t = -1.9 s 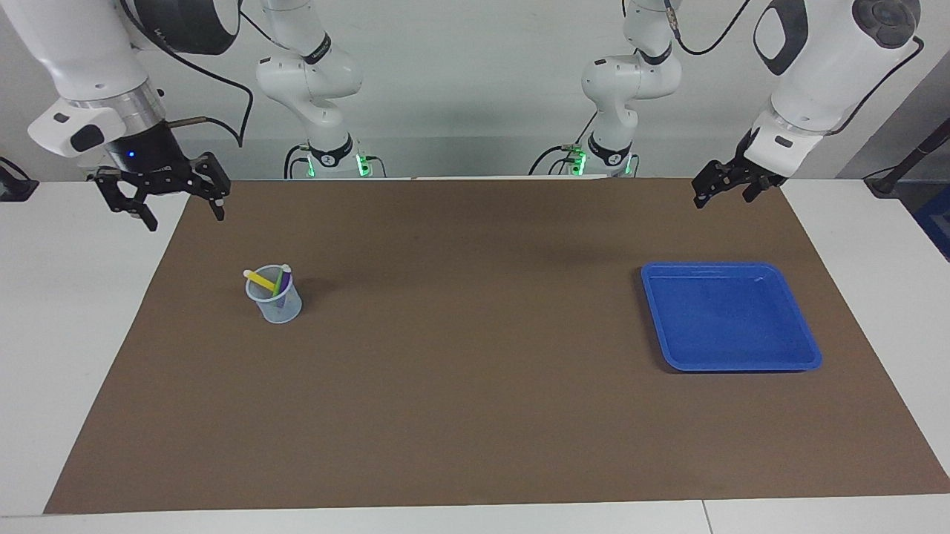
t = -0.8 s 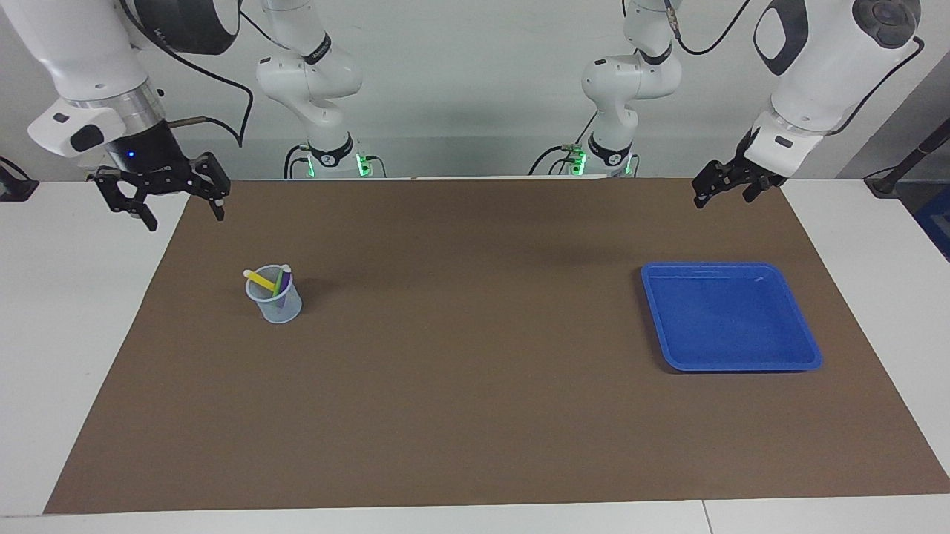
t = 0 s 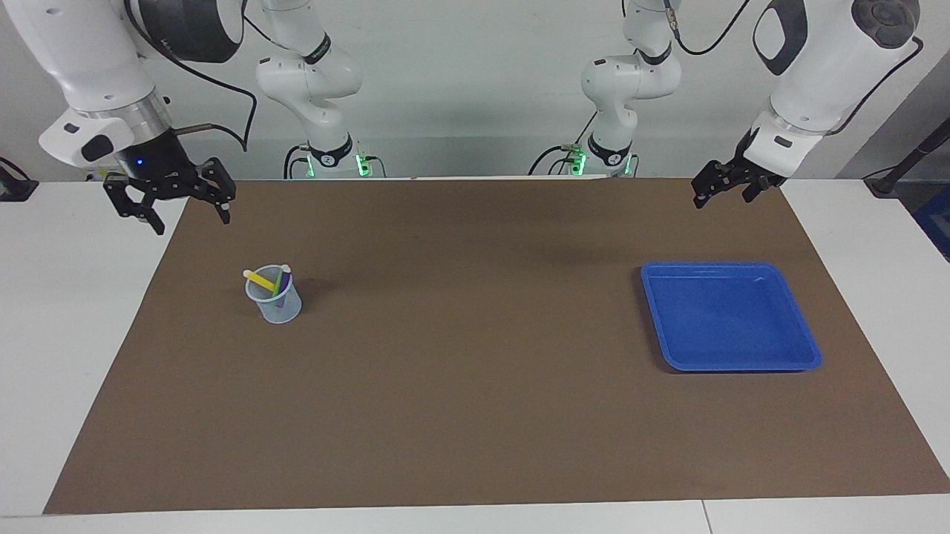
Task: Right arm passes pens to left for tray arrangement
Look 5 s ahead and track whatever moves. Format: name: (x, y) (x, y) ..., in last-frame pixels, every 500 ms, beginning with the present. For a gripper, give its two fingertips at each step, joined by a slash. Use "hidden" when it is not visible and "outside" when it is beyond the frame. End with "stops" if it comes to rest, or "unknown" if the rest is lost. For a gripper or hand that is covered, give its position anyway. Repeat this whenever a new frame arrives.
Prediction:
robot's right gripper: (164, 230)/(225, 221) (204, 252)/(259, 241) (228, 265)/(280, 253) (236, 271)/(285, 259) (236, 276)/(284, 263) (224, 283)/(271, 268) (233, 283)/(277, 267) (235, 286)/(274, 269) (234, 287)/(270, 271) (241, 285)/(268, 273) (244, 283)/(267, 273)

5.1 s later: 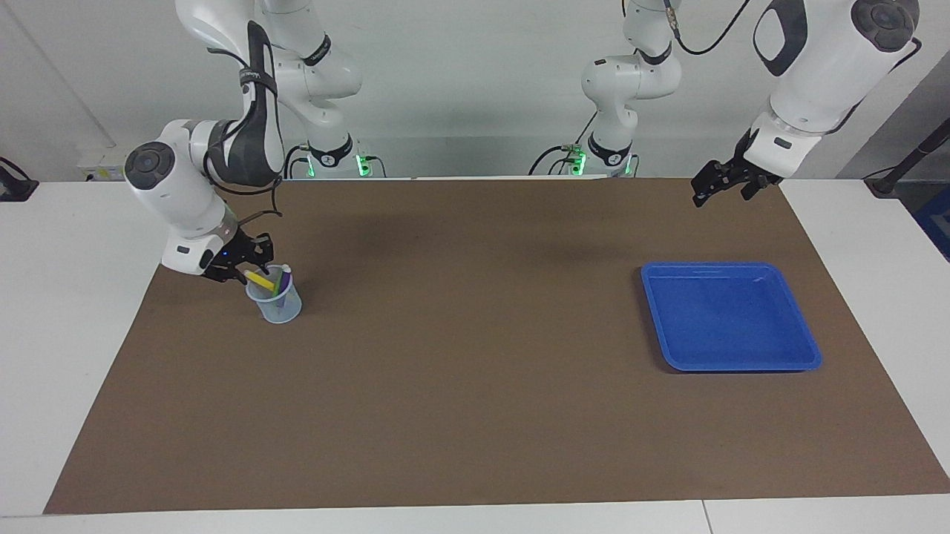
yellow pen: (269, 288) (266, 288) (265, 287) (264, 286) (264, 285) (262, 283) (257, 276) (253, 267) (248, 253) (267, 242) (316, 238)
robot's left gripper: (701, 202)/(745, 195) (701, 202)/(745, 194) (702, 202)/(746, 194) (708, 202)/(749, 190) (714, 197)/(753, 181) (706, 200)/(736, 177) (692, 203)/(714, 177) (679, 210)/(696, 183) (673, 214)/(683, 186) (649, 221)/(655, 192) (608, 215)/(614, 185)
robot's right gripper: (246, 281)/(266, 272) (252, 278)/(260, 274) (252, 278)/(260, 274) (252, 276)/(260, 272) (250, 273)/(258, 269) (246, 269)/(255, 265) (241, 261)/(249, 258) (234, 250)/(243, 246) (228, 235)/(237, 231) (243, 225)/(252, 220) (291, 219)/(298, 213)

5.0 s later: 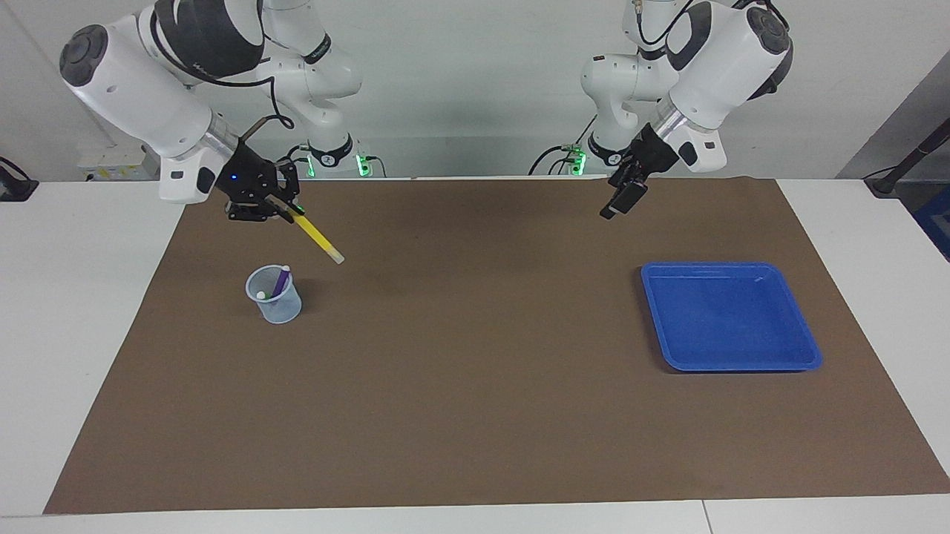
yellow pen: (318, 237) (351, 232) (399, 236) (434, 236) (472, 233) (488, 231) stops
robot's left gripper: (607, 215)/(613, 185) (583, 213)/(588, 182) (565, 219)/(560, 188) (516, 214)/(513, 190) (485, 212)/(488, 192) (482, 219)/(487, 204) (480, 223)/(485, 212) (481, 228)/(486, 217) (478, 233)/(481, 225) stops
robot's right gripper: (293, 219)/(300, 213) (326, 215)/(332, 208) (374, 222)/(379, 215) (407, 222)/(413, 214) (448, 221)/(453, 213) (465, 219)/(470, 211) stops

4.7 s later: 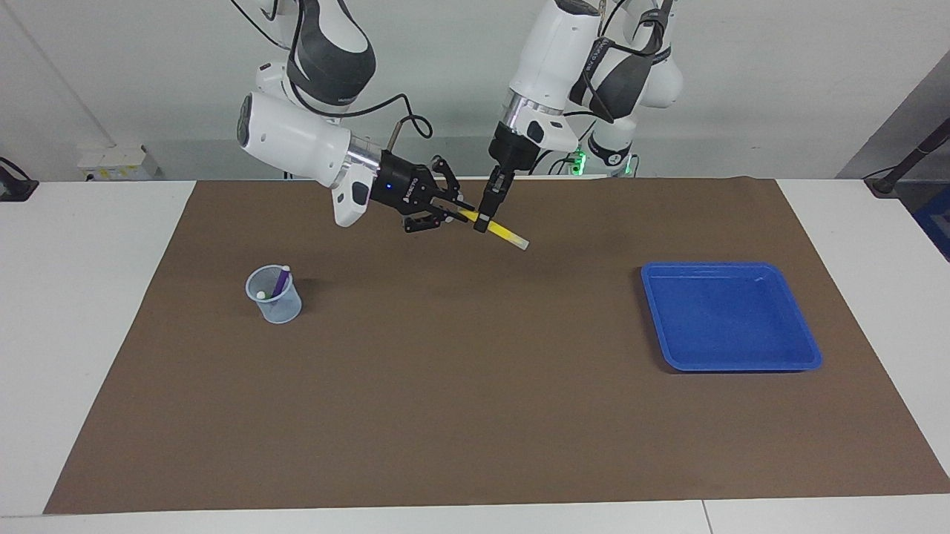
yellow pen: (494, 227) (493, 230) (494, 230) (505, 231) (552, 241) (641, 255) (694, 263) (699, 290) (703, 316) (694, 323) (691, 323)
robot's left gripper: (481, 230)/(483, 224) (484, 233)/(485, 229) (485, 233)/(486, 229) (492, 234)/(493, 229) (543, 247)/(544, 242) (644, 260)/(647, 255) (688, 252)/(694, 249) (695, 276)/(703, 276) (697, 306)/(704, 306) (687, 314)/(694, 314) (684, 317)/(692, 316)
robot's right gripper: (467, 218)/(472, 209) (466, 221)/(470, 212) (467, 221)/(472, 213) (453, 240)/(471, 209) (427, 255)/(455, 213) (367, 278)/(402, 242) (310, 285)/(349, 254) (274, 288)/(316, 260) (256, 293)/(302, 269) (245, 301)/(292, 284) (242, 308)/(285, 293)

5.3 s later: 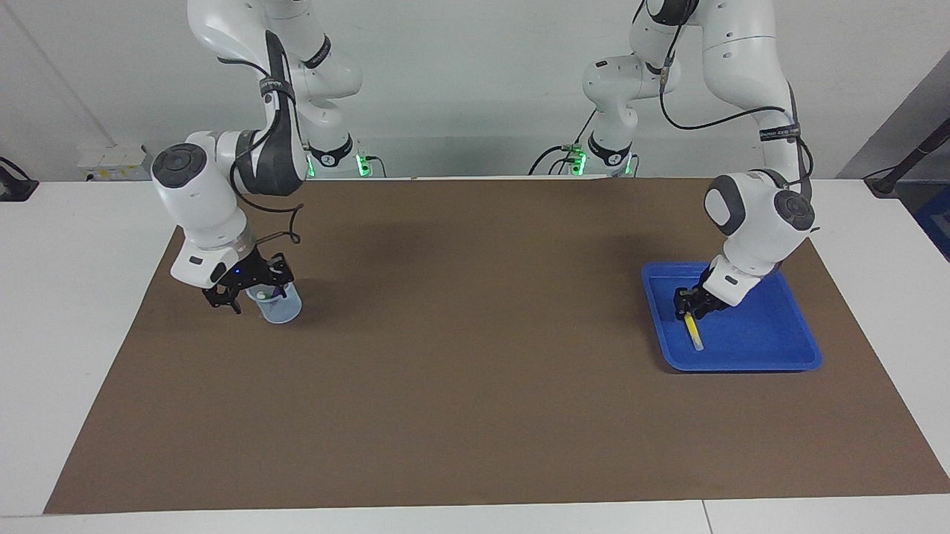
green pen: (272, 301) (272, 301) (272, 301) (272, 301) (271, 300) (268, 292) (264, 275) (261, 253) (262, 234) (296, 224) (344, 214)
robot's left gripper: (682, 317)/(698, 316) (676, 309)/(713, 307) (682, 302)/(715, 292) (677, 290)/(704, 272) (652, 276)/(673, 252) (634, 259)/(652, 233) (635, 250)/(647, 221) (623, 247)/(629, 215) (617, 246)/(623, 213) (599, 240)/(600, 206) (575, 240)/(563, 204)
robot's right gripper: (241, 310)/(283, 296) (243, 305)/(282, 291) (252, 301)/(273, 294) (260, 299)/(269, 296) (262, 296)/(270, 293) (258, 286)/(266, 283) (253, 272)/(261, 269) (251, 246)/(260, 243) (250, 231)/(259, 228) (282, 218)/(291, 214) (330, 209)/(338, 203)

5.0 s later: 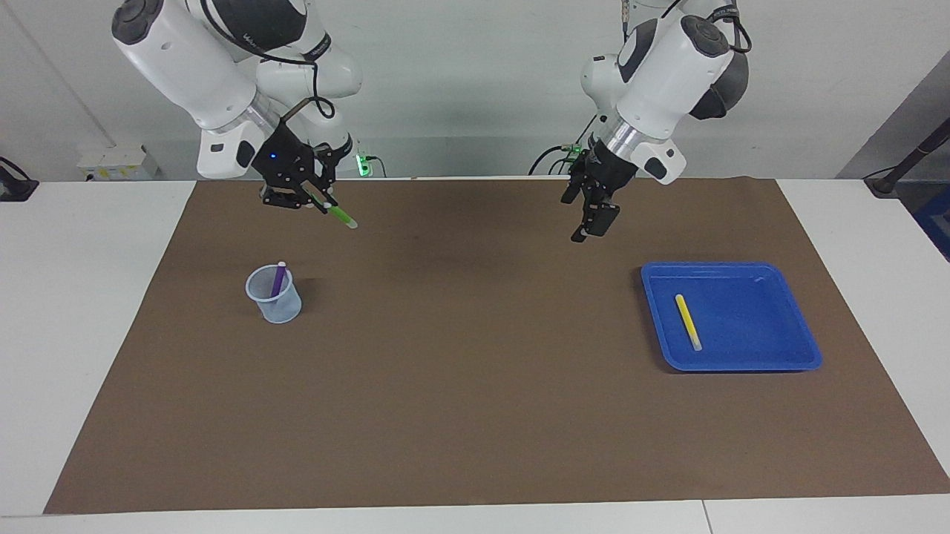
green pen: (340, 215) (378, 207) (409, 206) (439, 203) (458, 202) (465, 202) stops
robot's left gripper: (578, 239)/(567, 204) (541, 239)/(520, 206) (502, 224)/(479, 191) (462, 215)/(439, 184) (455, 220)/(434, 191) (463, 219)/(444, 192) (465, 214)/(449, 191) (464, 212)/(455, 198) stops
robot's right gripper: (325, 210)/(333, 204) (364, 202)/(370, 195) (394, 204)/(399, 196) (423, 203)/(428, 195) (447, 201)/(452, 193) (451, 201)/(455, 192) (451, 200)/(455, 192) (452, 198)/(456, 190) (453, 195)/(458, 187) (454, 196)/(459, 187) (435, 222)/(454, 189)

